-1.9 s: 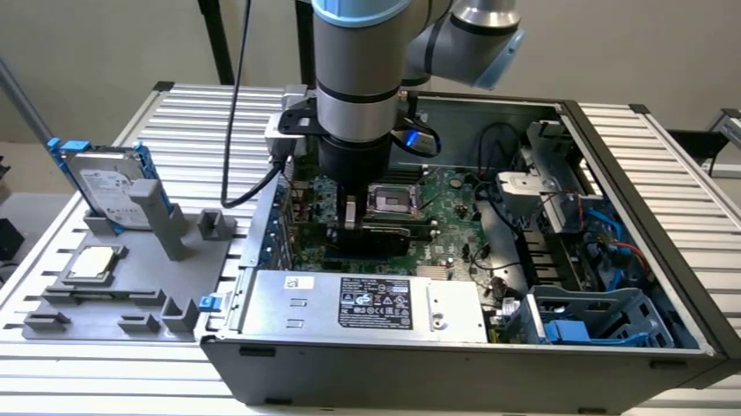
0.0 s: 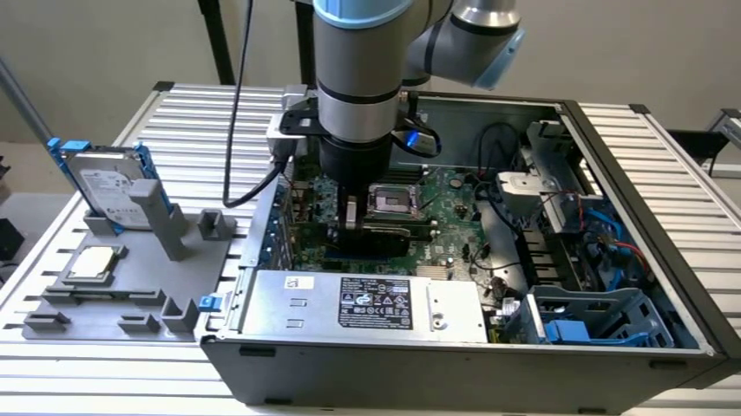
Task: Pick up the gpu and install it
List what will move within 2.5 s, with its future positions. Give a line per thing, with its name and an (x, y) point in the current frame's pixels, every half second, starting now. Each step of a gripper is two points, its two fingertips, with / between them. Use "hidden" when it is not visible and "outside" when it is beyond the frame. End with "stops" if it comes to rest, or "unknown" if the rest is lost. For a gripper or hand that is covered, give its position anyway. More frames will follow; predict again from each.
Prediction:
gripper: (320, 264)/(321, 274) (320, 265)/(321, 275) (319, 266)/(321, 275) (319, 265)/(321, 275) (321, 255)/(323, 269) (323, 244)/(325, 258)

